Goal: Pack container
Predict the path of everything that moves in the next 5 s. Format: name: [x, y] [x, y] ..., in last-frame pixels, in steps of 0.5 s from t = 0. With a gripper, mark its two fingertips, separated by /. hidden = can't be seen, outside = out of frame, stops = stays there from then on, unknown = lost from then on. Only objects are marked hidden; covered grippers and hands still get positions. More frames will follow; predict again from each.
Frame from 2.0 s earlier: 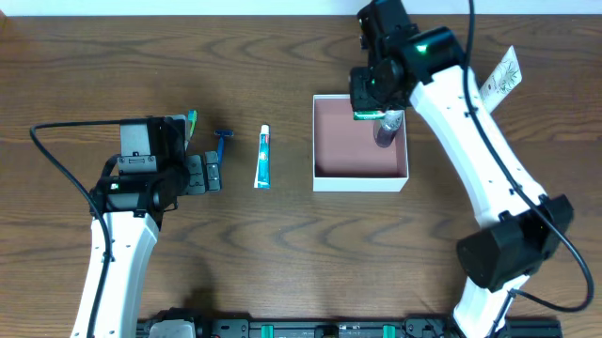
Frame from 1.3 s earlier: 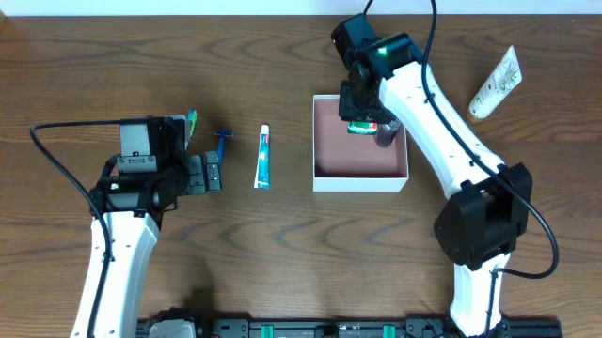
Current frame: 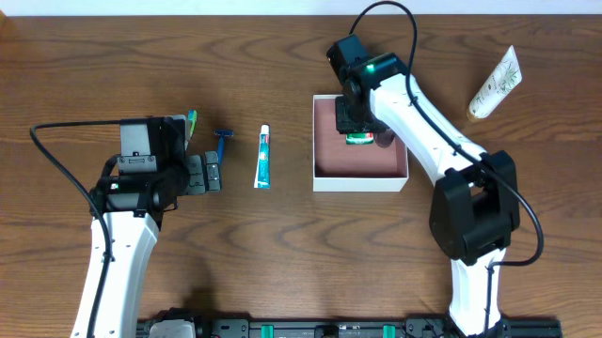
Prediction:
green and white soap box: [360, 125] [359, 131] [362, 128] [362, 128] [361, 132] [358, 139] stops
robot's right gripper: [350, 127]/[369, 127] [350, 134]/[368, 133] [353, 130]/[371, 129] [353, 130]/[371, 129] [351, 130]/[372, 129] [351, 130]/[373, 129] [347, 129]/[370, 128] [351, 82]/[381, 81] [535, 62]/[596, 86] [567, 117]/outside [555, 131]/outside

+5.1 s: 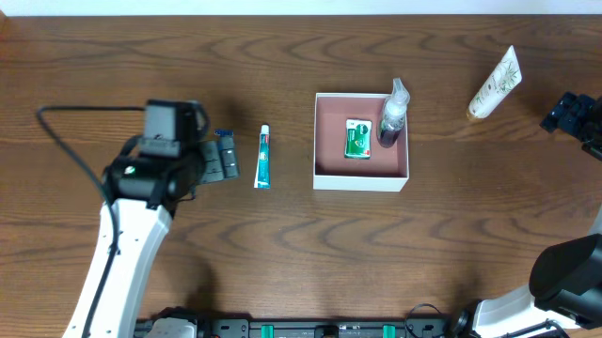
teal toothpaste tube: [263, 157] [263, 157] [263, 157] [263, 157] [263, 157] [263, 157] [263, 157] [264, 148] [275, 116] [323, 114] [338, 124]
robot's left gripper: [183, 159]/[232, 152] [219, 150]/[266, 148] [230, 153]/[274, 149] [239, 152]/[281, 150] [244, 158]/[285, 156] [247, 163]/[287, 162] [259, 162]/[277, 161] [267, 152]/[269, 152] [263, 112]/[264, 112] [337, 122]/[339, 123] [345, 127]/[346, 127]

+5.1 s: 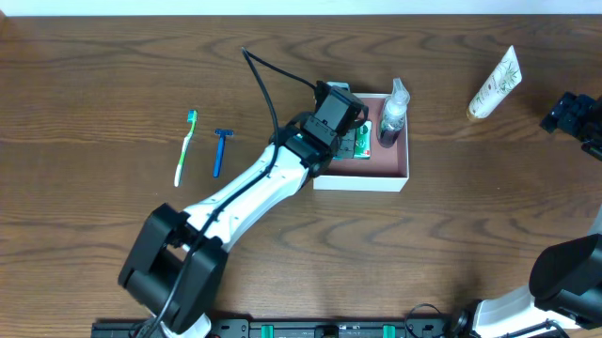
teal toothpaste tube: [340, 126] hidden hidden hidden [324, 142] stops
robot's left gripper: [343, 128]/[345, 128] [338, 129]/[342, 129] [333, 134]/[339, 135] [330, 135]/[340, 136] [295, 98]/[317, 101] [196, 116]/[222, 116] [208, 134]/[232, 136] [210, 145]/[232, 147] [210, 145]/[232, 146] [214, 144]/[236, 145] [214, 143]/[237, 145]

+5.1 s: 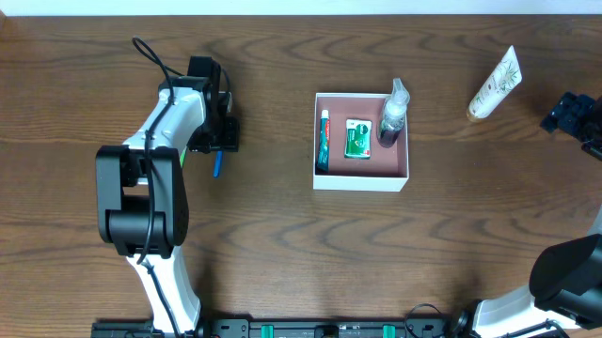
blue razor: [221, 151] [221, 152] [222, 152] [242, 122] [294, 87] [346, 113] [340, 131] [339, 136] stops
robot's left gripper: [214, 144]/[237, 145] [216, 148]/[237, 149] [224, 150]/[229, 150] [228, 113]/[231, 113] [336, 82]/[340, 84] [352, 109]/[357, 110] [345, 126]/[349, 127] [329, 120]/[334, 121] [329, 122]/[337, 124] [231, 86]/[269, 91] [126, 122]/[174, 113]

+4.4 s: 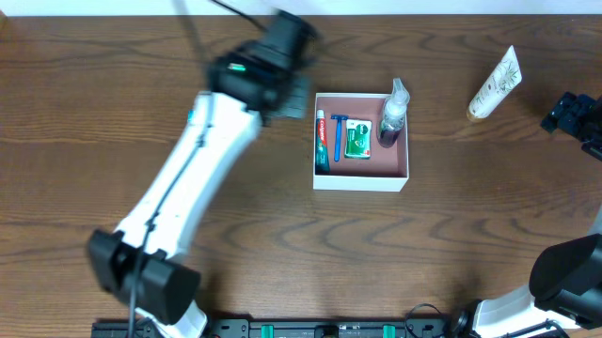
robot's left gripper: [270, 90]/[297, 95] [131, 116]/[180, 109] [142, 124]/[187, 121] [155, 145]/[198, 144] [161, 158]/[203, 157] [162, 155]/[203, 154] [165, 156]/[205, 154] [164, 153]/[204, 152] [167, 154]/[200, 153] [172, 153]/[203, 152] [178, 153]/[197, 153]

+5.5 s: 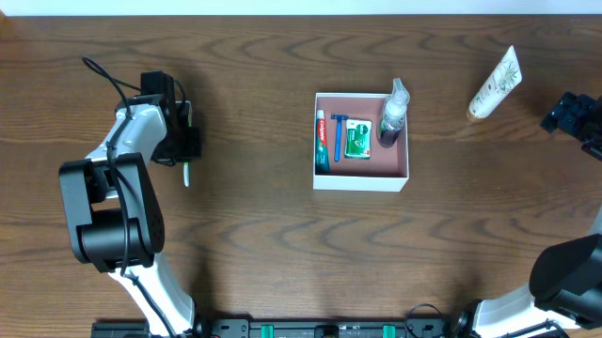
green and white toothbrush: [187, 147] [183, 122] [295, 97] [353, 115] [350, 128] [343, 131] [341, 131] [340, 132] [336, 134] stops
robot's left gripper: [187, 153]/[188, 153] [184, 125]/[185, 125] [300, 107]/[301, 107] [354, 126]/[355, 126] [353, 137]/[354, 137] [347, 139]/[348, 139] [345, 140]/[346, 141] [341, 138]/[342, 139] [338, 142]/[341, 144] [338, 142]/[342, 143] [332, 128]/[353, 135]

